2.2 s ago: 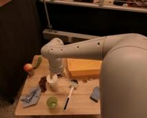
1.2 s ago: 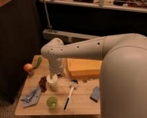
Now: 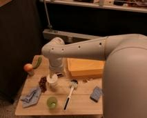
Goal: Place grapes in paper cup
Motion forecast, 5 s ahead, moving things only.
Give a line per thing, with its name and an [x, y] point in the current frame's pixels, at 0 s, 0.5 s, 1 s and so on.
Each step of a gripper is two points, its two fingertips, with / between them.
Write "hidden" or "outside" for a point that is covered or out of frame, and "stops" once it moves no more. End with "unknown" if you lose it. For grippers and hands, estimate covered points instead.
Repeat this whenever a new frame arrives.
bunch of dark red grapes: [43, 84] [43, 84] [43, 84] [43, 84] [43, 84] [43, 84] [43, 84] [43, 84] [43, 85] [43, 85] [41, 75]
robot's right gripper: [51, 77]/[65, 75] [48, 66]/[60, 63] [43, 64]/[55, 61] [40, 66]/[51, 62] [36, 71]/[46, 66] [36, 79]/[45, 73] [36, 83]/[45, 76] [37, 84]/[46, 77] [40, 81]/[44, 78] [41, 79]/[42, 78] [38, 71]/[39, 70]

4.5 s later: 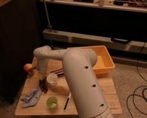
bunch of dark red grapes: [43, 85] [41, 75] [38, 64] [43, 62] [46, 68] [48, 72] [50, 72] [51, 73] [51, 72] [51, 73] [52, 74]
robot's right gripper: [41, 79]/[42, 78] [38, 71]/[39, 70] [35, 60]/[36, 59] [40, 56]/[40, 56] [43, 62]/[44, 62] [45, 67]/[46, 66] [47, 68]/[48, 67] [48, 66]/[48, 66] [47, 66]/[48, 65] [48, 67]/[49, 67] [48, 68]/[49, 68]

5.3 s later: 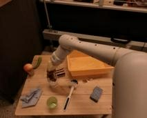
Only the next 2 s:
bunch of dark red grapes: [52, 75] [52, 76] [52, 77] stops
robot's right gripper: [49, 69]/[49, 69] [49, 71]/[50, 70] [49, 72]/[51, 72] [46, 74]/[54, 71] [43, 74]/[56, 71]

